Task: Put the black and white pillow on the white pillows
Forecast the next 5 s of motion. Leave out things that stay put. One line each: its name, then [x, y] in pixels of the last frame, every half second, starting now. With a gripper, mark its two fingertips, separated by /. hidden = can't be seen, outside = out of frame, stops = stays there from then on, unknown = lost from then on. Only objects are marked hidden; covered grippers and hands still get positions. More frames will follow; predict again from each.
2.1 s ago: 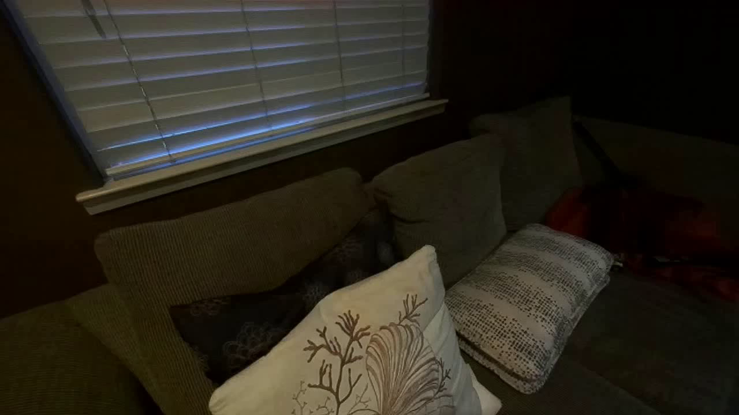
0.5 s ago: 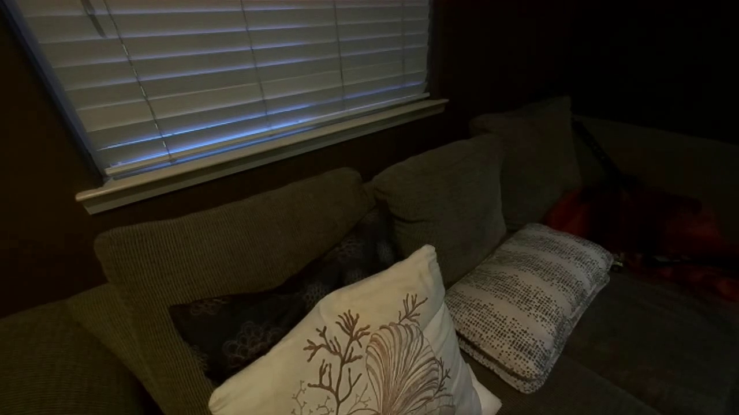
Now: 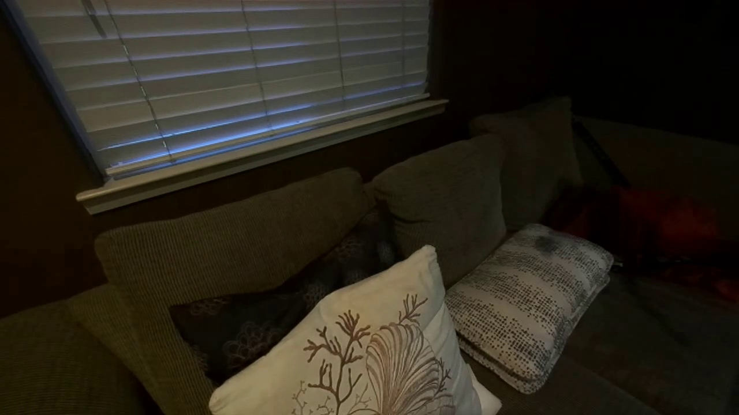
black robot gripper: outside [582, 103]/[654, 96] [531, 141]/[593, 127] [508, 160]/[567, 148] [465, 202]/[527, 189] [423, 245]/[486, 230] [403, 254]/[466, 240] [385, 260]/[447, 247] [368, 268]/[429, 256] [352, 277]/[412, 268] [334, 285]/[391, 277]

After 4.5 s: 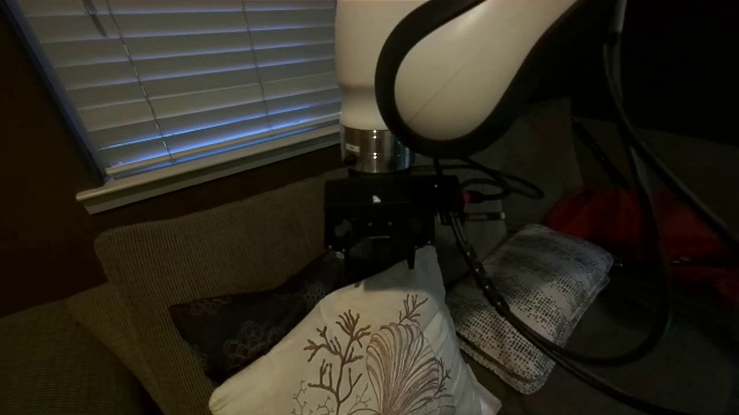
black robot gripper: [351, 278]/[411, 269] [332, 285]/[389, 278] [316, 292]/[370, 287] [314, 296]/[364, 294] [311, 299]/[357, 302] [312, 302]/[350, 308] [326, 302]/[337, 307] [322, 303]/[330, 307] stops

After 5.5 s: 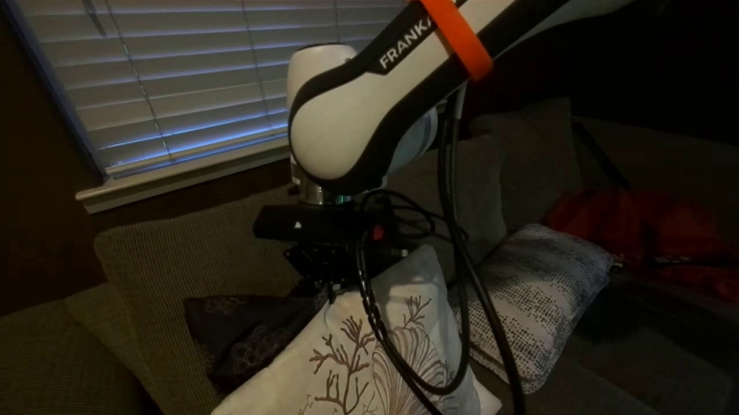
white pillow with coral embroidery: [374, 378] [381, 375] [389, 372] [398, 363] [407, 345] [426, 323] [446, 310] [454, 322] [469, 335] [479, 331] [507, 299]
black floral pillow: [314, 331] [315, 330] [315, 329] [321, 320] [336, 299] [356, 279] [369, 271] [377, 282] [388, 296] [395, 293] [418, 265]
black robot gripper: [324, 300]/[331, 304] [331, 290]/[338, 294] [338, 280]/[345, 284] [349, 263]/[356, 267] [368, 234]/[375, 237] [397, 206]/[404, 210] [414, 195]/[421, 198] [423, 207]/[430, 210] [433, 220]/[440, 224] [440, 214]/[447, 218] [468, 177]/[475, 180]

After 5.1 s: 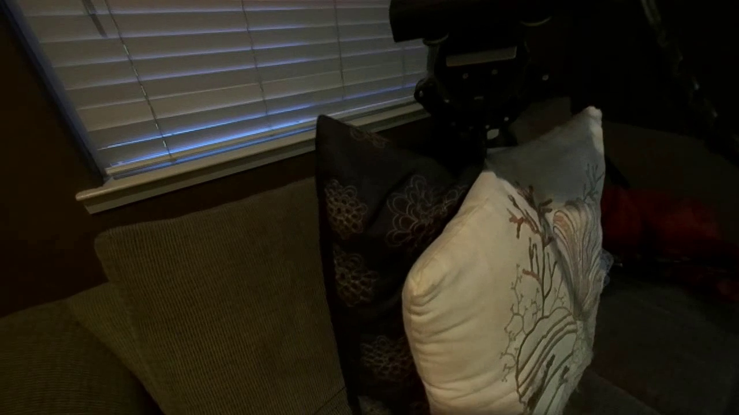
white pillow with coral embroidery: [516, 288] [538, 252] [576, 223] [615, 199] [626, 204] [637, 226] [635, 226] [622, 208] [609, 190] [592, 184] [573, 187]
black floral pillow: [425, 256] [451, 222] [485, 190] [520, 167] [528, 168] [540, 195] [542, 198] [537, 182] [532, 165] [522, 161] [508, 166]
black robot gripper: [477, 165]/[484, 167] [511, 121]/[518, 122] [553, 81]/[561, 82] [596, 49]/[604, 50] [608, 50]/[616, 52] [612, 81]/[620, 83] [609, 91]/[618, 93] [600, 82]/[609, 84] [591, 73]/[599, 74] [576, 75]/[584, 76] [556, 85]/[563, 86]

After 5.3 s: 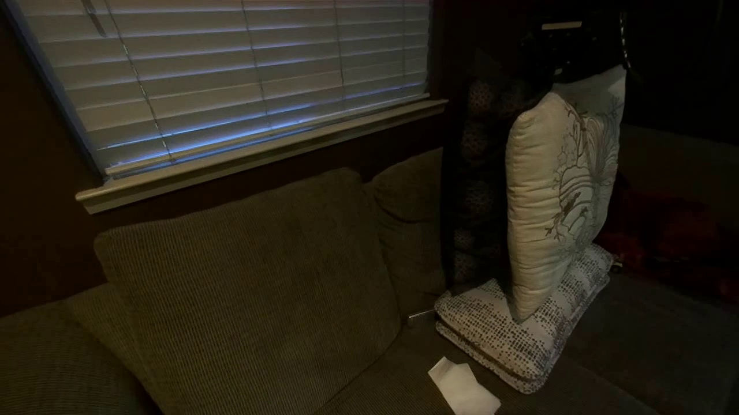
white pillow with coral embroidery: [562, 189] [553, 196] [547, 201] [543, 203] [538, 204] [532, 206] stops
black floral pillow: [501, 168] [493, 175] [489, 180] [487, 182] [484, 184] [481, 187] [477, 189] [478, 193] stops
black robot gripper: [545, 90]/[552, 91] [535, 99]/[542, 100] [530, 106]/[537, 107] [526, 110]/[533, 111] [519, 112]/[526, 113] [508, 115]/[515, 116] [498, 119]/[507, 120] [484, 120]/[510, 122] [472, 111]/[511, 114] [473, 80]/[518, 76] [503, 40]/[555, 31]

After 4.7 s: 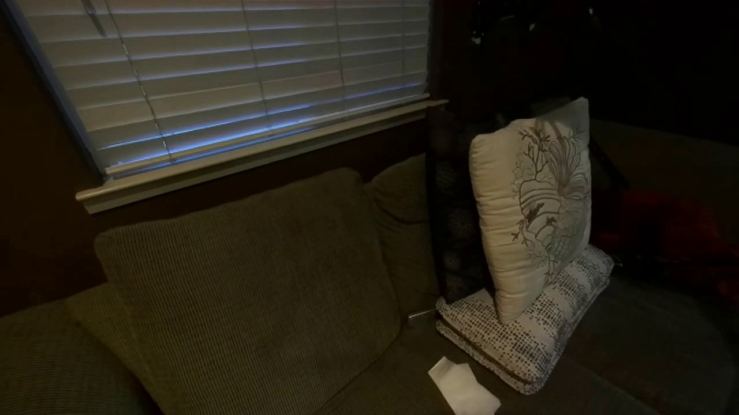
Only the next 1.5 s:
black robot gripper: [476, 66]/[524, 59] [517, 28]/[570, 18] [531, 32]/[585, 22] [541, 40]/[597, 30]

